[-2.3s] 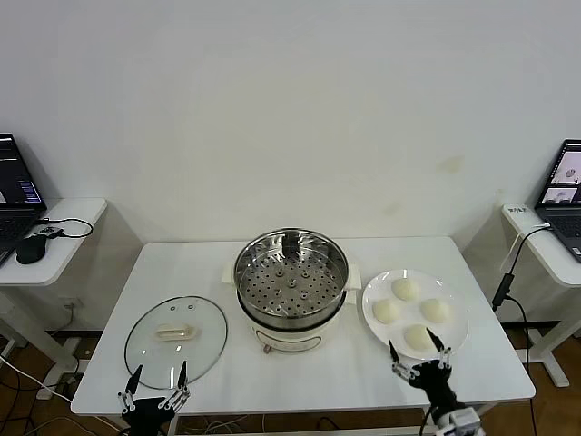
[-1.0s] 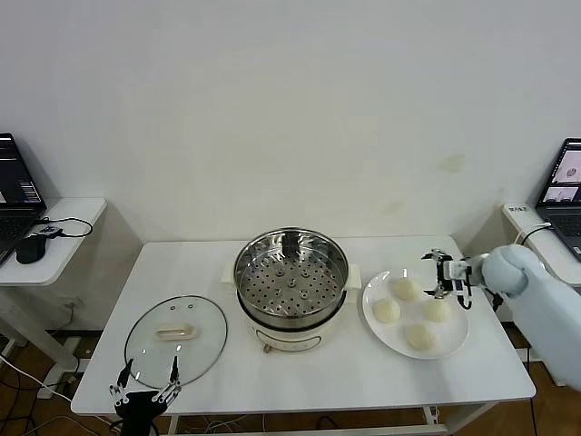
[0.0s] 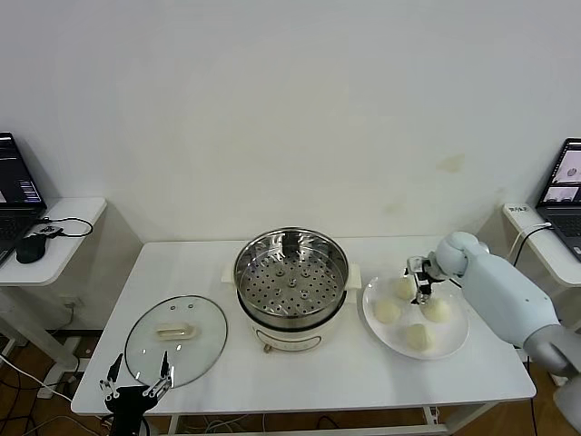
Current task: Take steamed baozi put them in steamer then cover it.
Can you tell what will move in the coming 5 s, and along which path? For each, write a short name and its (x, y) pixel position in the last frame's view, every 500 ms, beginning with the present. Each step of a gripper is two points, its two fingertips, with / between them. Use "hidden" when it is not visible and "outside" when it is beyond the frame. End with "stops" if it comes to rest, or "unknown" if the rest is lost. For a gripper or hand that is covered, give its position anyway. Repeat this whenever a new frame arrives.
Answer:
white baozi: (406, 289) (406, 285) (397, 257) (354, 237) (292, 232) (288, 253) (289, 260) stops
robot's left gripper: (121, 354)/(164, 351) (121, 353)/(164, 350) (121, 348)/(165, 346) (115, 343)/(159, 341) (108, 341)/(153, 337) (109, 339)/(154, 335) (108, 338)/(153, 334) (106, 339)/(152, 335) (111, 336)/(156, 333) (117, 338)/(163, 336) (113, 341)/(159, 339)
robot's right gripper: (406, 278)/(410, 303) (407, 277)/(411, 297) (395, 242)/(399, 263) (331, 202)/(340, 225) (281, 232)/(299, 251) (280, 251)/(301, 264) (279, 256)/(301, 266) (284, 240)/(311, 258) (338, 227)/(355, 258) (408, 265)/(421, 299) (412, 295)/(423, 328)

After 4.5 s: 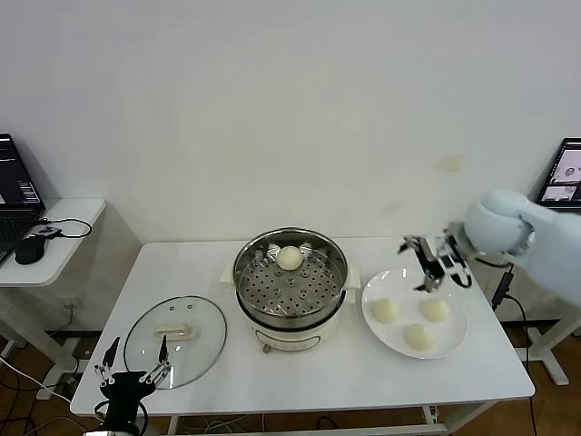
white baozi: (387, 311) (387, 311) (387, 311) (387, 311) (386, 310) (398, 293) (356, 259) (308, 247) (267, 265) (260, 274) (260, 275)
robot's right gripper: (408, 265)/(421, 299) (412, 295)/(423, 328) (392, 298)/(400, 329) (383, 297)/(389, 326) (385, 302)/(390, 323) (399, 279)/(403, 300) (365, 230)/(369, 254) (294, 242)/(295, 266) (265, 259)/(265, 282) (263, 264)/(261, 291) (295, 238)/(298, 271)

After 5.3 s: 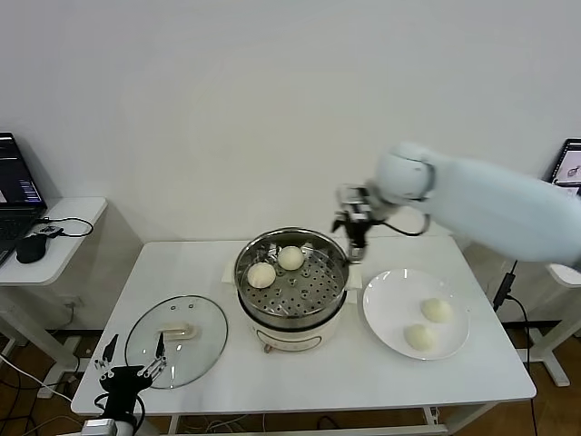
white baozi: (418, 337) (418, 337) (418, 337) (418, 337) (418, 337) (421, 332) (417, 283) (364, 266) (306, 264) (286, 289) (289, 296)
robot's left gripper: (115, 335)/(159, 333) (124, 340)/(168, 339) (120, 344)/(163, 342) (116, 345)/(160, 343) (116, 346)/(159, 343) (115, 346)/(158, 343) (116, 342)/(159, 340) (112, 341)/(156, 339) (106, 339)/(151, 336) stops
robot's right gripper: (348, 238)/(357, 272) (419, 282)/(433, 315) (428, 313)/(443, 346) (419, 324)/(432, 356) (414, 326)/(423, 352) (419, 326)/(425, 345) (416, 275)/(421, 295) (355, 229)/(362, 250) (294, 266)/(306, 284) (277, 289)/(294, 303) (276, 290)/(303, 308)

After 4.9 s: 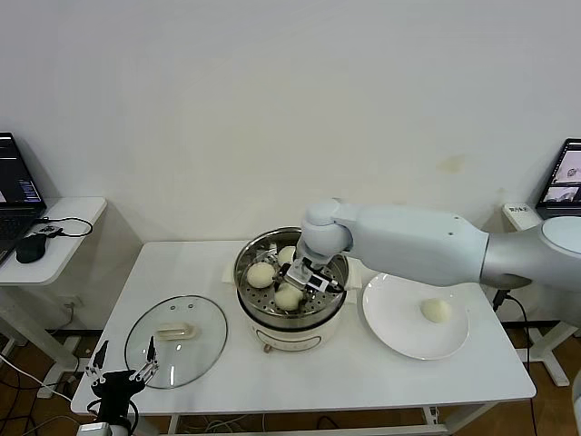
white baozi: (436, 310) (436, 310) (436, 310) (436, 310) (436, 310) (435, 309) (435, 309) (424, 274) (392, 252) (327, 250) (317, 264)
robot's left gripper: (106, 341)/(150, 336) (105, 338)/(149, 334) (111, 332)/(155, 330) (119, 333)/(162, 332) (114, 336)/(157, 335) (112, 337)/(156, 335) (113, 337)/(156, 335) (116, 332)/(159, 331) (122, 327)/(165, 326) (119, 325)/(163, 323) (117, 325)/(160, 323)
robot's right gripper: (277, 293)/(300, 309) (288, 258)/(314, 284) (368, 245)/(382, 277) (428, 275)/(439, 308) (444, 290)/(451, 321) (438, 294)/(443, 324) (437, 300)/(441, 322) (440, 277)/(443, 299) (389, 224)/(391, 248) (326, 236)/(326, 261) (320, 257)/(319, 280)

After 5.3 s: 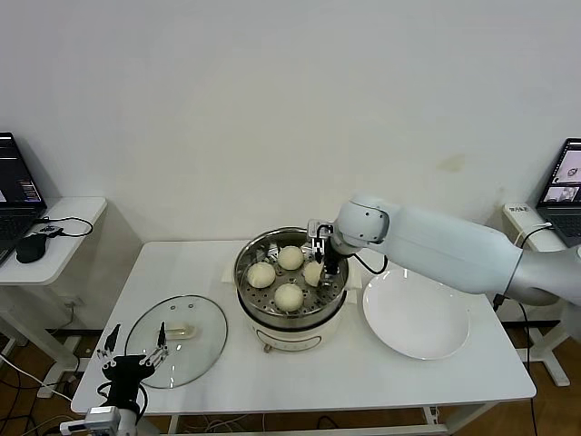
glass lid with cream handle: (176, 342) (176, 342) (176, 342) (176, 342) (176, 342) (176, 342) (176, 342) (177, 340) (177, 338) (176, 336) (164, 332)
robot's left gripper: (118, 324)/(161, 322) (116, 323)/(159, 321) (119, 324)/(162, 322) (116, 325)/(161, 325) (120, 323)/(153, 338) (150, 327)/(162, 348) (162, 316)/(170, 337) (168, 301)/(174, 322) (169, 295)/(175, 316) (174, 300)/(177, 312) (167, 303)/(167, 304)
robot's right gripper: (321, 260)/(319, 287) (326, 239)/(322, 271) (345, 211)/(327, 243) (396, 231)/(363, 249) (463, 306)/(424, 309) (497, 331)/(454, 328) (516, 346)/(471, 339) (521, 353)/(475, 346) (516, 356)/(470, 348) (512, 356)/(467, 349) (504, 356)/(459, 350)

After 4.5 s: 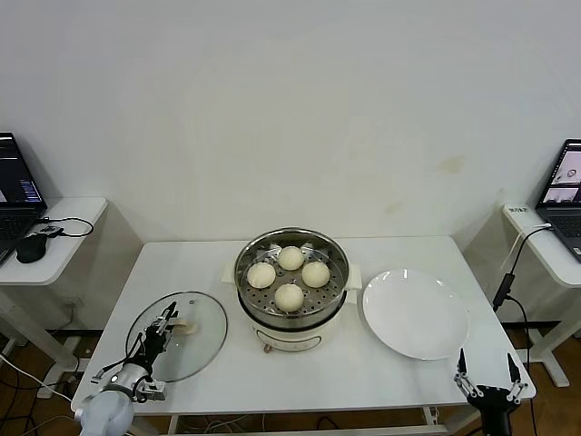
glass lid with cream handle: (176, 336) (164, 332) (182, 309) (201, 286) (237, 272) (282, 266) (291, 270) stops
robot's left gripper: (174, 300)/(177, 312) (167, 303)/(167, 304) (140, 277)/(141, 279) (170, 249)/(171, 251) (232, 233)/(233, 236) (280, 230)/(280, 233) (296, 234)/(296, 237) (294, 234)/(294, 236) (292, 238)/(293, 240) (289, 233)/(290, 243) (274, 236)/(282, 262)
robot's right gripper: (512, 356)/(467, 349) (504, 356)/(459, 350) (485, 351)/(442, 349) (459, 349)/(418, 349) (440, 351)/(402, 353) (432, 354)/(395, 358) (428, 358)/(390, 362) (423, 359)/(386, 364) (418, 360)/(382, 366) stops

